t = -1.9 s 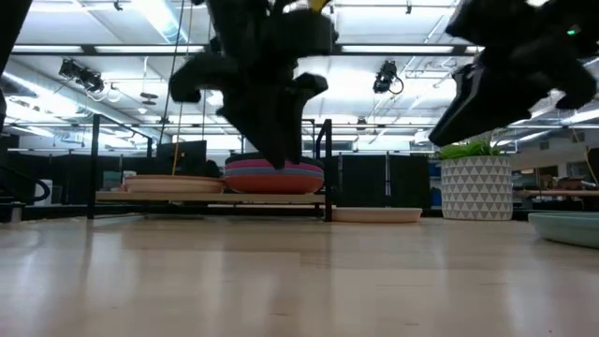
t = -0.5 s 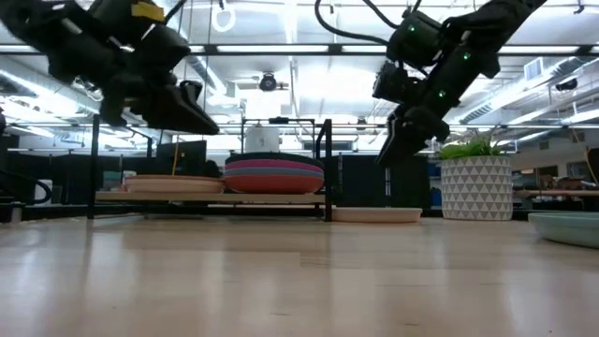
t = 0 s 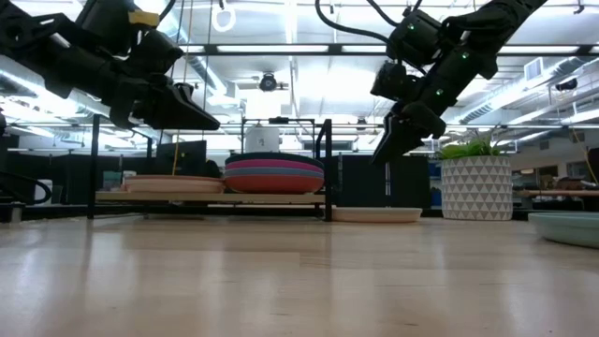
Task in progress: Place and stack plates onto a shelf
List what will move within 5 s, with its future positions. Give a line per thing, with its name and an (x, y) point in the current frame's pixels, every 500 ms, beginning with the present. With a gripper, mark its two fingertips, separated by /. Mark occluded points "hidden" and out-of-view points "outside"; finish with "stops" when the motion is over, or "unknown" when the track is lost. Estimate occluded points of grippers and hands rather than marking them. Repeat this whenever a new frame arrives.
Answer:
pale green plate: (595, 229) (595, 229) (595, 229) (595, 229) (595, 229) (596, 229) (537, 198) (405, 111) (396, 106) (396, 107) (393, 100)
robot's left gripper: (219, 125)/(218, 125) (211, 140)/(210, 140) (217, 129)/(216, 129) (212, 139)/(211, 139) (203, 154)/(201, 154) (205, 142)/(203, 142) (212, 118)/(209, 117) (240, 94)/(227, 116) (306, 78)/(296, 111) (340, 87)/(331, 115) (333, 111)/(329, 122)
robot's right gripper: (373, 165)/(371, 164) (428, 190)/(423, 191) (503, 175)/(493, 178) (540, 201)/(522, 203) (553, 201)/(531, 203) (563, 219)/(547, 219) (498, 201)/(497, 201) (405, 147)/(405, 147) (400, 140)/(400, 141) (399, 140)/(399, 141) (393, 131)/(394, 138)

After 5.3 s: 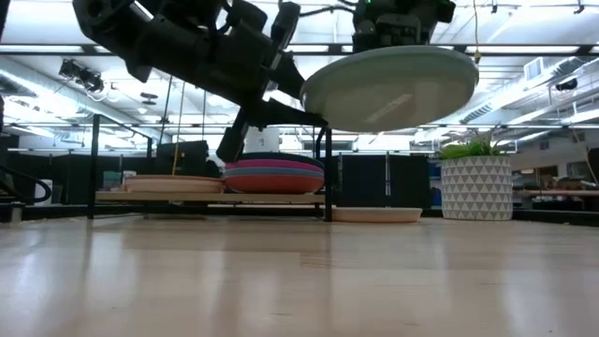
pale green plate: (389, 89) (314, 97) (222, 123) (176, 157) (173, 166) (173, 174) stops
peach plate: (373, 214) (373, 214) (373, 214) (373, 214) (373, 214) (373, 214) (373, 214) (375, 214) (381, 214) (401, 215) (408, 191)
robot's left gripper: (331, 109)/(327, 120) (270, 110)/(266, 117) (195, 125)/(192, 130) (160, 152)/(158, 156) (155, 159)/(152, 165) (173, 144)/(167, 154) (208, 133)/(200, 134) (214, 134)/(207, 133) (215, 132)/(208, 132) (217, 128)/(209, 129) (234, 117)/(223, 124)
robot's right gripper: (380, 106)/(381, 116) (386, 73)/(387, 80) (388, 58)/(389, 66) (387, 59)/(388, 66) (388, 58)/(389, 66) (387, 59)/(388, 66) (399, 129)/(398, 133) (389, 180)/(389, 178) (388, 220)/(387, 216) (404, 221)/(404, 221) (436, 180)/(436, 180)

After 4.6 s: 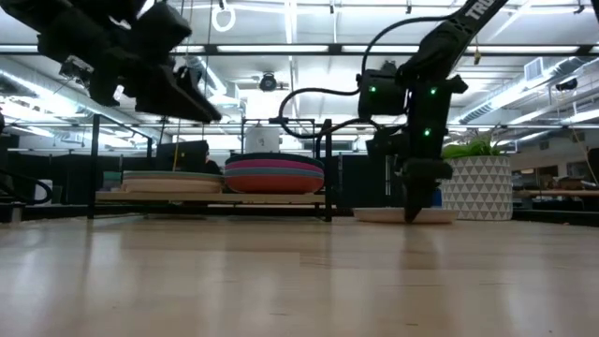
peach plate: (405, 215) (409, 184) (377, 153) (344, 113) (288, 109) (231, 104) (192, 114) (182, 146) (173, 171) stops
robot's left gripper: (219, 121)/(210, 123) (241, 117)/(231, 129) (292, 98)/(281, 118) (306, 117)/(299, 130) (284, 117)/(280, 121) (224, 71)/(223, 73) (195, 119)/(194, 122) (190, 136)/(190, 139) (204, 121)/(205, 130) (228, 95)/(226, 94) (197, 66)/(192, 62)
robot's right gripper: (409, 220)/(408, 220) (435, 162)/(435, 162) (414, 109)/(413, 110) (397, 68)/(396, 69) (398, 51)/(387, 64) (398, 21)/(393, 32) (395, 46)/(390, 54) (391, 47)/(385, 54) (388, 51)/(383, 58) (399, 87)/(394, 92) (415, 76)/(412, 82)

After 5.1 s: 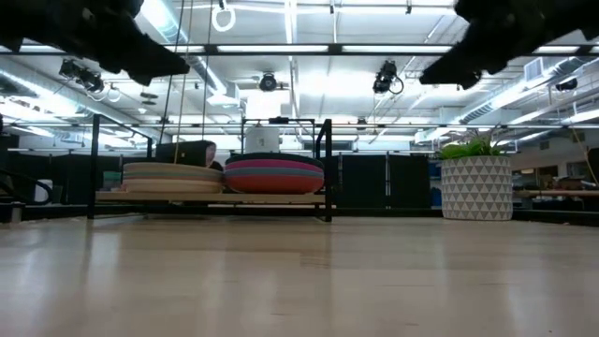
robot's left gripper: (191, 69)/(186, 64) (170, 68)/(167, 63) (168, 73)/(164, 68) stops
robot's right gripper: (420, 74)/(417, 80) (447, 82)/(445, 87) (452, 105)/(450, 111) (451, 110)/(450, 114) stops

